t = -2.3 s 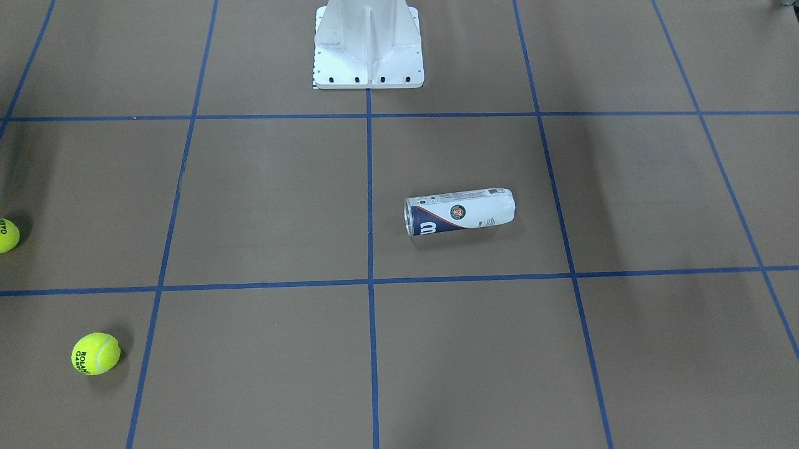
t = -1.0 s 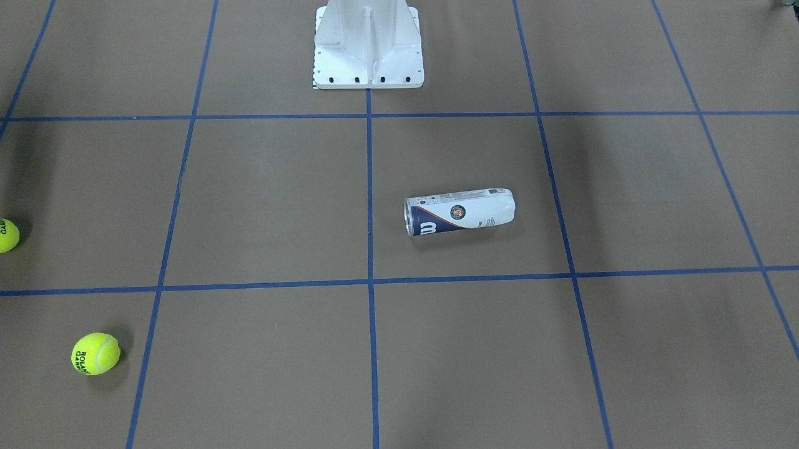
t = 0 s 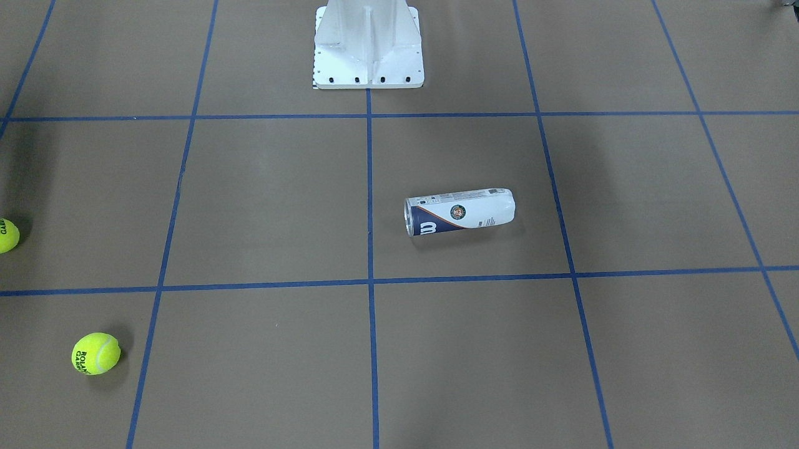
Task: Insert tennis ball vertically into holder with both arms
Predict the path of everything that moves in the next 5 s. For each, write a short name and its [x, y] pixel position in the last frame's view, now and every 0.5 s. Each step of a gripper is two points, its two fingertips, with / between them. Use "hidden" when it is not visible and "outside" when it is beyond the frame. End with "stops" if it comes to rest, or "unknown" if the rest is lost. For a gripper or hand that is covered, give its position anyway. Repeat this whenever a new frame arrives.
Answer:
robot's left gripper: outside [793, 271]/[731, 236] [664, 282]/[608, 235] [523, 265]/[481, 217] [469, 235]/[447, 188] [450, 218]/[440, 173] [439, 219]/[431, 177] [431, 222]/[422, 182] [424, 225]/[416, 186] [423, 233]/[414, 195] [422, 234]/[413, 196]

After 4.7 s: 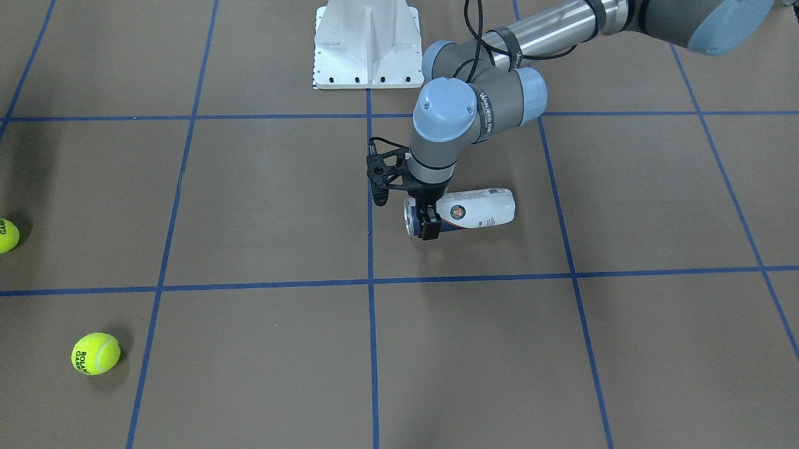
white tennis ball can: [459, 212] [459, 212] [459, 212] [458, 212] [456, 212] [423, 201] [395, 195] [366, 189] [350, 187] [365, 193] [366, 191]
robot's left gripper: [423, 235]/[415, 196] [420, 234]/[412, 196] [419, 241]/[411, 204] [420, 242]/[413, 209] [412, 238]/[405, 208] [372, 222]/[363, 190] [327, 209]/[312, 172] [333, 193]/[311, 152] [351, 192]/[330, 153] [362, 198]/[342, 162] [360, 195]/[341, 162]

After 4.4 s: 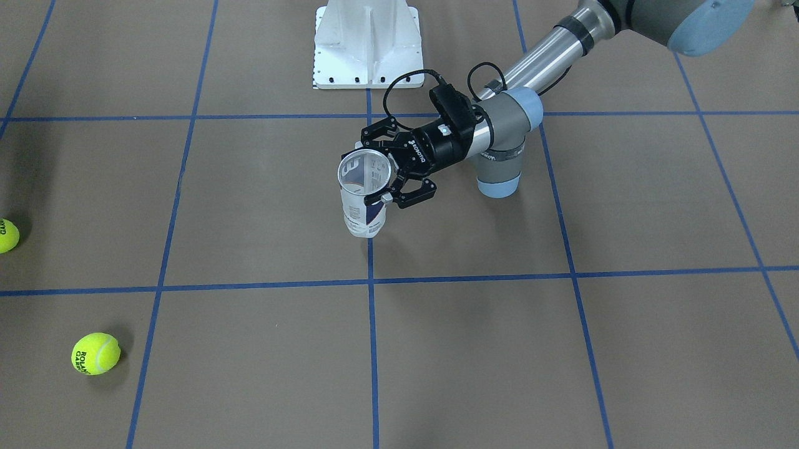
yellow tennis ball: [2, 234] [2, 234] [2, 234] [2, 234] [2, 234] [2, 234] [2, 234] [2, 234] [2, 234] [2, 234] [21, 240]
robot's right gripper: outside outside outside outside outside outside outside outside [1, 226]/outside [11, 226]/outside [14, 231]/outside

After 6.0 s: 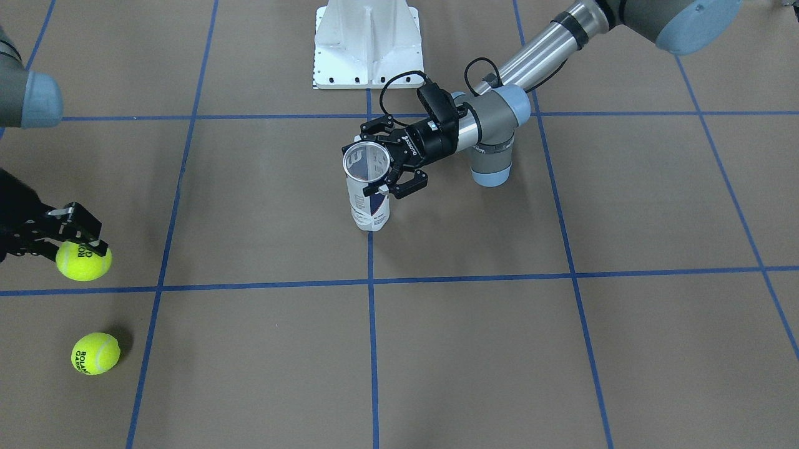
yellow tennis ball: [84, 258] [174, 218] [265, 179] [342, 145] hidden hidden hidden hidden hidden hidden hidden
robot's right gripper: [106, 252]/[69, 259] [210, 222]/[173, 227] [305, 175]/[266, 177] [368, 142]/[329, 142] [379, 137]/[338, 136] [387, 135]/[332, 133] [381, 138]/[326, 138] [353, 153]/[296, 156] [276, 184]/[213, 192] [179, 228]/[111, 241] [109, 303]/[43, 321]

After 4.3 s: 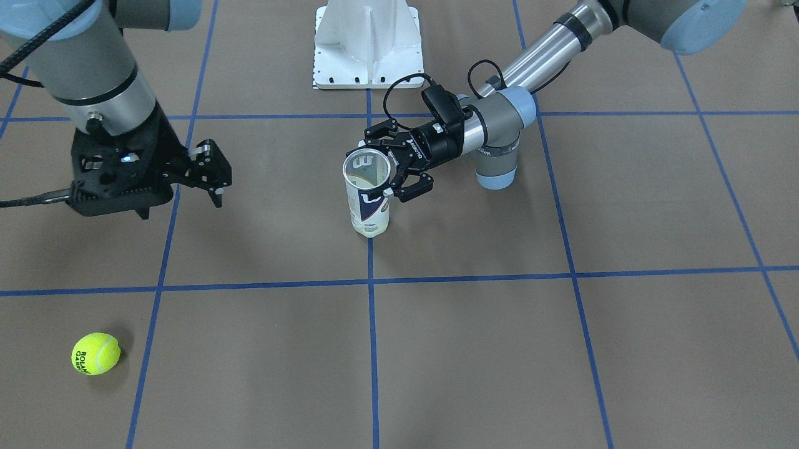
yellow tennis ball: [96, 353] [96, 353] [96, 353] [96, 353] [96, 353] [98, 355] [100, 357] [146, 314] [192, 271] [259, 218] [334, 161]
robot's right gripper: [220, 204]/[154, 215] [134, 276]/[67, 293] [98, 333]/[34, 352] [97, 353]/[37, 371] [119, 347]/[64, 363] [124, 345]/[70, 360] [123, 351]/[84, 362] [152, 345]/[111, 356] [211, 276]/[169, 283] [307, 203]/[267, 207] [371, 152]/[330, 154]

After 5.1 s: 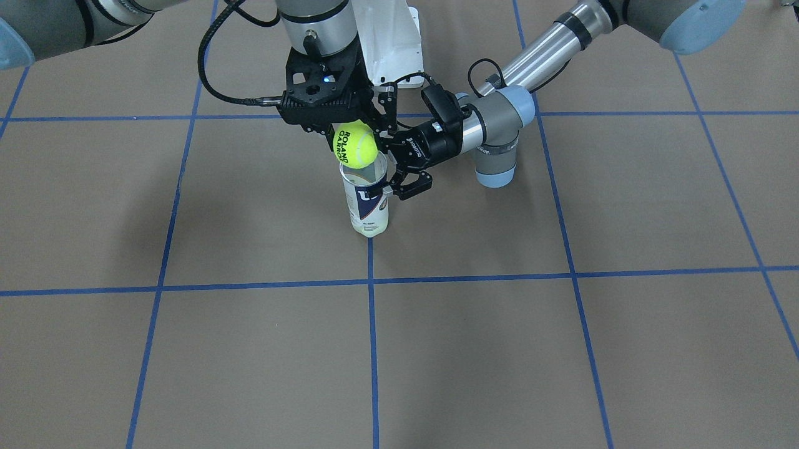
yellow tennis ball: [356, 145] [360, 163] [363, 185] stops
robot's left gripper: [367, 193]/[348, 158] [366, 193]/[348, 158] [366, 193]/[347, 158] [366, 193]/[347, 158] [365, 189]/[346, 153] [359, 172]/[339, 134] [375, 172]/[349, 130] [498, 233]/[455, 195] [663, 275]/[599, 246] [793, 287]/[722, 262] outside/[779, 244]
robot's right gripper: [378, 148]/[338, 149] [382, 146]/[341, 146] [389, 138]/[333, 140] [388, 136]/[332, 139] [349, 154]/[290, 160] [258, 191]/[194, 201] [125, 252]/[50, 266] outside outside outside outside

